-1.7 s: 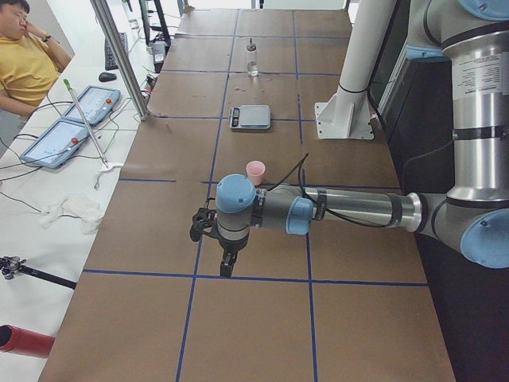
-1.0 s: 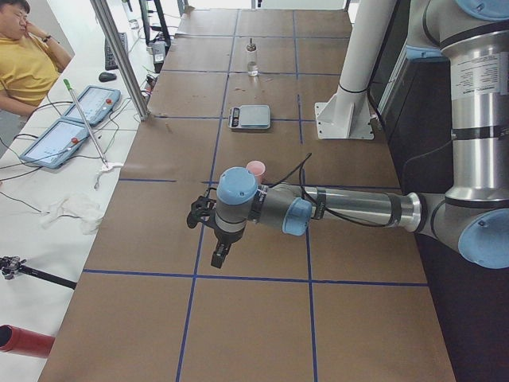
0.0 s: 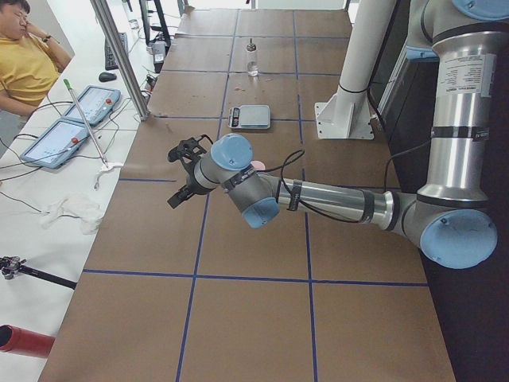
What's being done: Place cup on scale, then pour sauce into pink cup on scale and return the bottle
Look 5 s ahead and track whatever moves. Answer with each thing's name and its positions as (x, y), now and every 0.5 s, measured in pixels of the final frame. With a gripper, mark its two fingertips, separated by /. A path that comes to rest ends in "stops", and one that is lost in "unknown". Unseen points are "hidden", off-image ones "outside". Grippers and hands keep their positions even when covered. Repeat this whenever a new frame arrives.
pink cup: (255, 173) (255, 173) (255, 173) (255, 173) (255, 173) (255, 171) (255, 158) (254, 145) (253, 131) (251, 116) (250, 107)
left gripper: (171, 205)/(173, 201) (194, 194)/(196, 190) (216, 182)/(219, 178) (234, 176)/(237, 173) (247, 178)/(249, 174) (257, 177)/(258, 173) (254, 162)/(256, 159) (252, 148)/(253, 144) (250, 133)/(250, 128) (249, 118)/(247, 113) (244, 109)/(241, 103)

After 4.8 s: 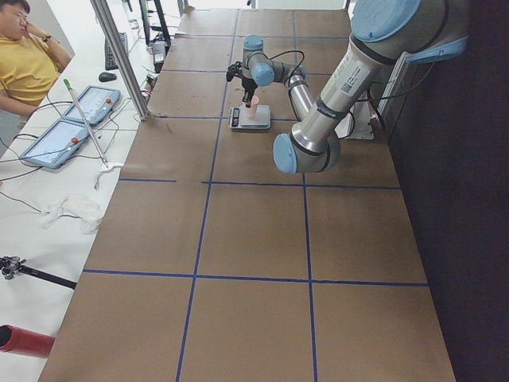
left gripper: (247, 107)/(245, 102) (236, 112)/(234, 106) (224, 116)/(223, 110) (220, 166)/(219, 161) (218, 235)/(218, 230) (217, 292)/(219, 287) (222, 293)/(224, 288) (228, 294)/(229, 289) (228, 294)/(230, 289) (230, 293)/(231, 289) (234, 293)/(235, 288)
right gripper: outside outside outside outside outside (268, 44)/(267, 37) (266, 55)/(264, 47) (263, 66)/(262, 58) (260, 65)/(258, 56) (257, 62)/(254, 53) (254, 61)/(252, 52)

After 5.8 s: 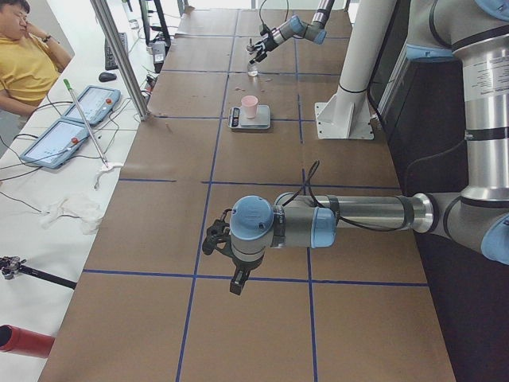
clear glass sauce bottle: (252, 60) (250, 57) (248, 54) (246, 51) (242, 51) (238, 52) (239, 57) (242, 63) (240, 66) (237, 67) (235, 66)
right gripper: (251, 63)/(249, 54) (248, 60)/(247, 51) (246, 56)/(245, 48) (244, 53)/(243, 45) (240, 55)/(239, 46) (235, 57)/(234, 47) (238, 63)/(236, 52) (241, 70)/(239, 58) (241, 73)/(237, 62) (237, 73)/(232, 63) (238, 71)/(230, 63)

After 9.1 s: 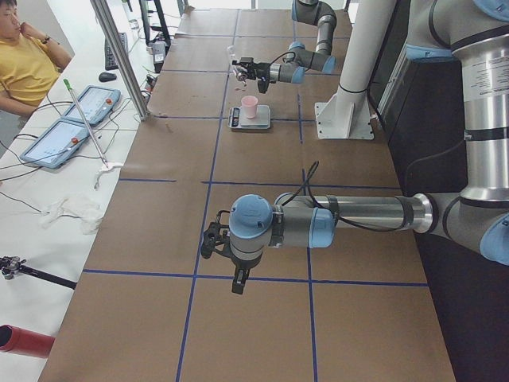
clear glass sauce bottle: (236, 64) (237, 65) (238, 65) (240, 65) (243, 64) (247, 63) (251, 61) (254, 59) stops
right gripper: (239, 67)/(232, 63) (239, 69)/(234, 62) (240, 71)/(236, 61) (241, 72)/(237, 59) (242, 70)/(241, 58) (244, 68)/(244, 57) (248, 64)/(247, 55) (251, 62)/(250, 53) (251, 63)/(250, 55) stops

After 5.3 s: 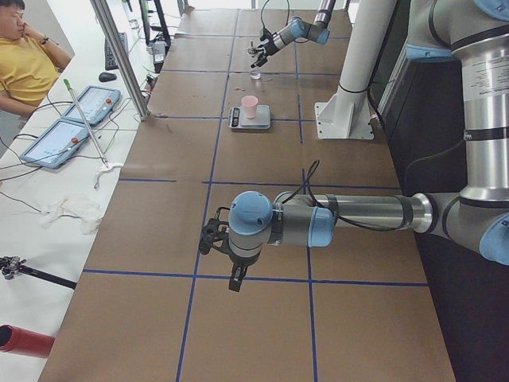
right gripper: (251, 67)/(250, 55) (255, 67)/(253, 56) (260, 67)/(258, 56) (267, 66)/(265, 55) (267, 57)/(264, 47) (262, 42)/(258, 32) (257, 28)/(252, 18) outside outside (266, 11)/(264, 8) (264, 12)/(262, 8)

